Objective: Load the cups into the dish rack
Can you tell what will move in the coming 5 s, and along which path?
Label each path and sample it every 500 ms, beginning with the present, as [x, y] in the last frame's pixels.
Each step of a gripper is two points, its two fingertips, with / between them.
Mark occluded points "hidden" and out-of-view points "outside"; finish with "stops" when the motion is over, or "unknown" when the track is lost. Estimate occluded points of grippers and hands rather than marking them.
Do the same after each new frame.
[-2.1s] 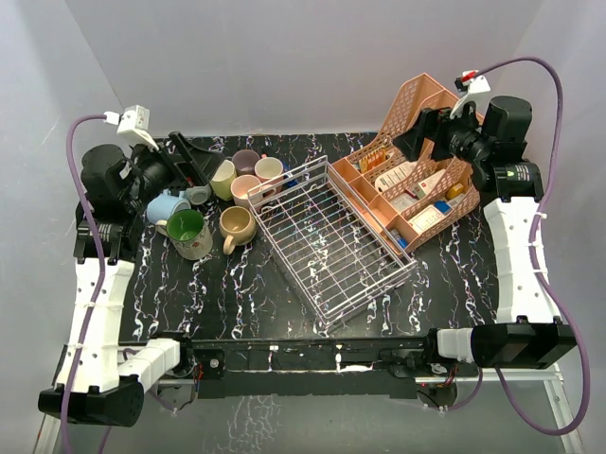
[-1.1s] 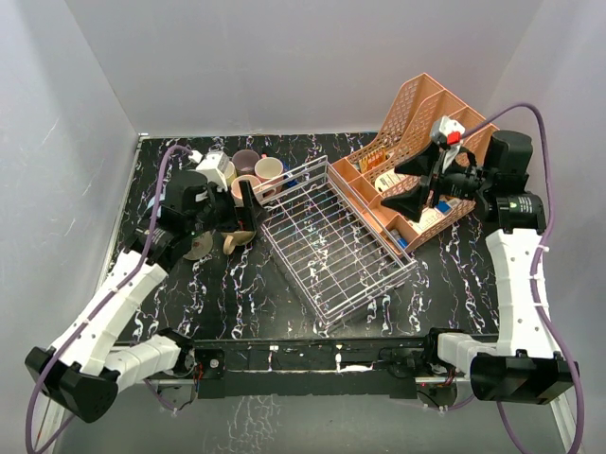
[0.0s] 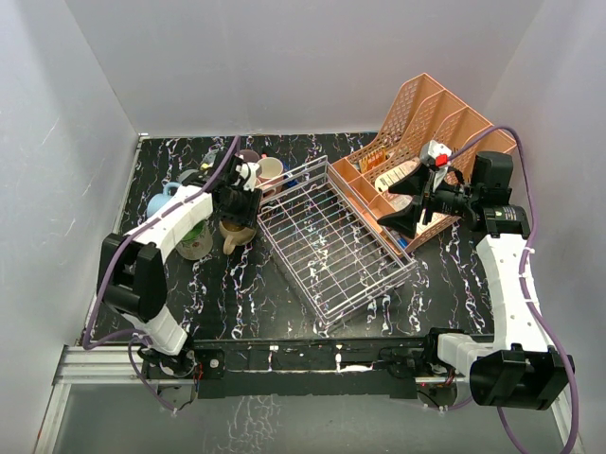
tan round mug: [237, 227] [236, 230] [238, 225] [245, 207] [277, 189] [309, 171] [330, 162] [338, 159] [340, 158] [336, 160] [324, 171]
robot's left gripper: [242, 225]/[254, 227] [248, 231]/[251, 231] [243, 236]/[244, 236] [250, 207]/[251, 207] [273, 171]/[274, 172] [321, 168]/[321, 168] [331, 164]/[331, 164] [338, 163]/[338, 163] [328, 169]/[332, 174] [270, 199]/[291, 204] [225, 231]/[254, 230]
robot's right gripper: [377, 218]/[388, 188] [378, 219]/[389, 190] [378, 225]/[385, 195] [375, 208]/[374, 180] [348, 201]/[344, 193] [338, 202]/[333, 203] [339, 197]/[332, 202] [338, 190]/[333, 193] [343, 192]/[341, 193] [341, 190]/[342, 190] [330, 193]/[334, 191]

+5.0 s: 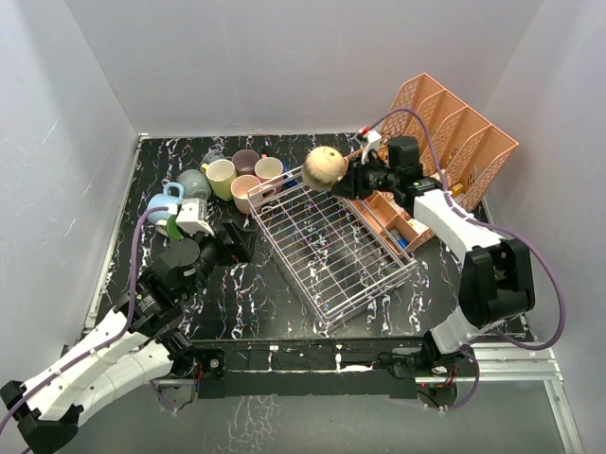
tan round mug: [325, 169] [317, 189] [317, 184] stops
robot's left gripper: [227, 231]/[256, 230] [210, 235]/[239, 231] [212, 235]/[241, 232] [215, 236]/[244, 232] [219, 237]/[248, 234] [224, 237]/[252, 235] [225, 237]/[253, 236] [225, 237]/[254, 236] [216, 225]/[250, 228] [189, 221]/[221, 222] [190, 234]/[212, 237]
robot's right gripper: [332, 190]/[335, 188] [325, 208]/[330, 205] [327, 195]/[332, 192] [323, 198]/[332, 192] [322, 195]/[339, 176] [323, 209]/[324, 205] [331, 198]/[332, 197] [327, 199]/[330, 195] [329, 202]/[332, 190] [349, 221]/[352, 207] [351, 224]/[354, 209]

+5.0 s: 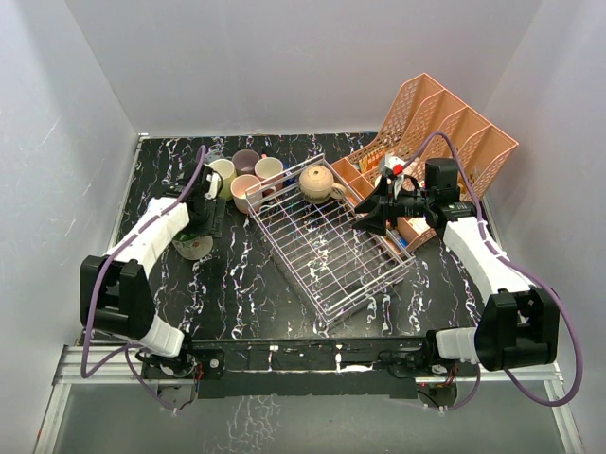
floral mug with green interior: [188, 235] [193, 244] [201, 249] [207, 249] [210, 245] [212, 243] [212, 243] [210, 245] [202, 252] [205, 255] [220, 246]
robot's left gripper: [190, 234]/[212, 237] [207, 238]/[208, 238] [216, 234]/[217, 234] [210, 234]/[222, 226] [196, 227]/[225, 230] [211, 244]/[225, 250] [218, 248]/[223, 249] [218, 248]/[225, 250] [219, 248]/[221, 248] [217, 249]/[219, 250] [226, 240]/[228, 240]
robot's right gripper: [351, 224]/[354, 209] [353, 223]/[355, 209] [355, 224]/[357, 210] [357, 222]/[360, 208] [358, 225]/[360, 210] [359, 225]/[361, 210] [359, 224]/[362, 210] [360, 224]/[362, 209] [360, 224]/[363, 209] [360, 225]/[361, 211] [359, 239]/[358, 222]

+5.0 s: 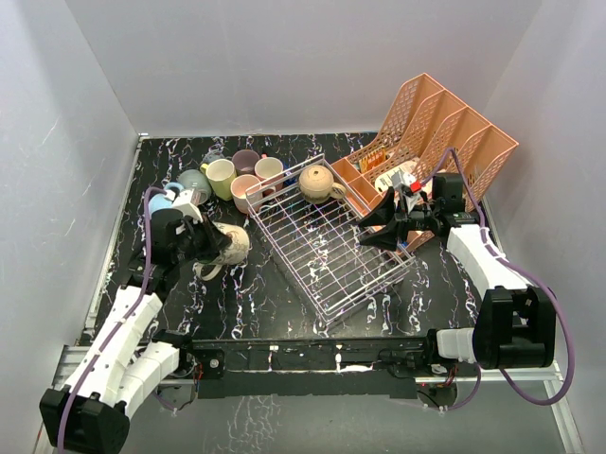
floral mug with green interior: [221, 246] [236, 229] [252, 197] [258, 174] [288, 169] [294, 155] [299, 155] [302, 156] [301, 171] [303, 183] [316, 193]
robot's left gripper: [228, 239]/[230, 238] [238, 221]/[239, 221] [244, 189]/[245, 189] [246, 166]/[246, 165] [278, 158]/[278, 157] [279, 146]/[279, 145] [285, 146]/[285, 146] [282, 148]/[282, 148] [269, 177]/[265, 172] [241, 211]/[249, 205] [226, 228]/[247, 223]
robot's right gripper: [359, 240]/[358, 223] [361, 236]/[360, 218] [357, 226]/[357, 205] [324, 213]/[322, 193] [305, 212]/[306, 198] [303, 201]/[300, 191] [304, 193]/[298, 183] [301, 188]/[300, 186] [306, 195]/[305, 193] [315, 201]/[315, 200] [333, 201]/[334, 198]

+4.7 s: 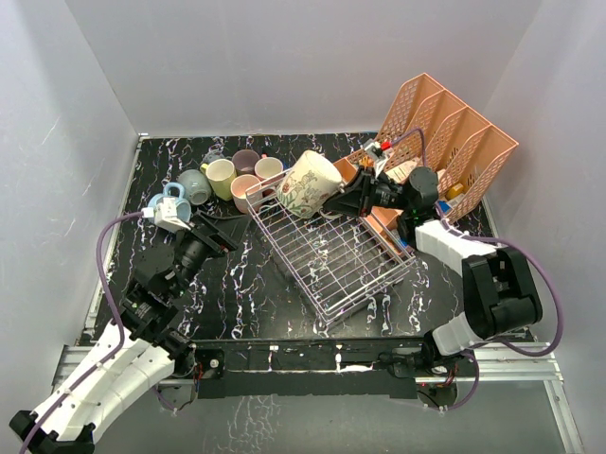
floral mug with green interior: [309, 185] [323, 199] [331, 207] [333, 208] [330, 209] [329, 209] [331, 208] [332, 207] [334, 205] [337, 201] [340, 200]
robot's left gripper: [233, 221]/[249, 215] [222, 229]/[245, 225] stops
robot's right gripper: [324, 204]/[324, 201] [340, 211]/[341, 208] [348, 218]/[350, 215] [350, 217]/[352, 213] [346, 210]/[351, 200] [354, 200]/[360, 191] [344, 209]/[346, 195] [315, 233]/[315, 229] [322, 223]/[323, 219] [325, 218]/[327, 212] [312, 233]/[314, 220]

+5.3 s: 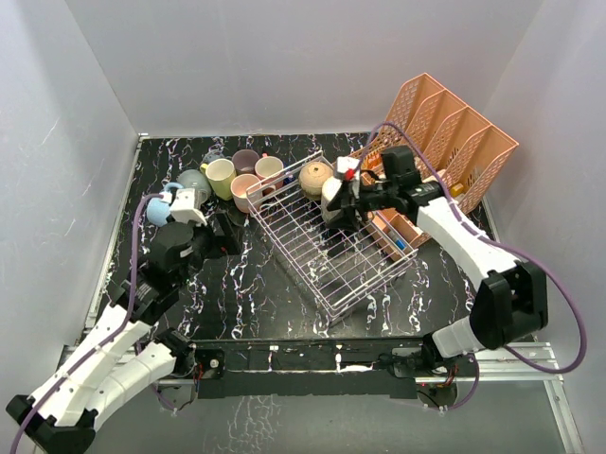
light blue mug: [168, 206] [168, 206] [169, 210] [169, 210] [174, 214] [174, 216] [170, 215] [170, 215] [170, 215] [168, 213] [174, 225]
robot's left gripper: [212, 229]/[243, 227] [191, 212]/[223, 211] [132, 204]/[149, 183] [143, 218]/[154, 197] [157, 221]/[164, 204] [168, 235]/[174, 219] [157, 232]/[174, 219] [160, 228]/[181, 217] [173, 230]/[183, 223] [175, 222]/[179, 220] [170, 215]/[170, 215]
robot's right gripper: [324, 225]/[325, 209] [342, 228]/[343, 211] [344, 231]/[344, 213] stops

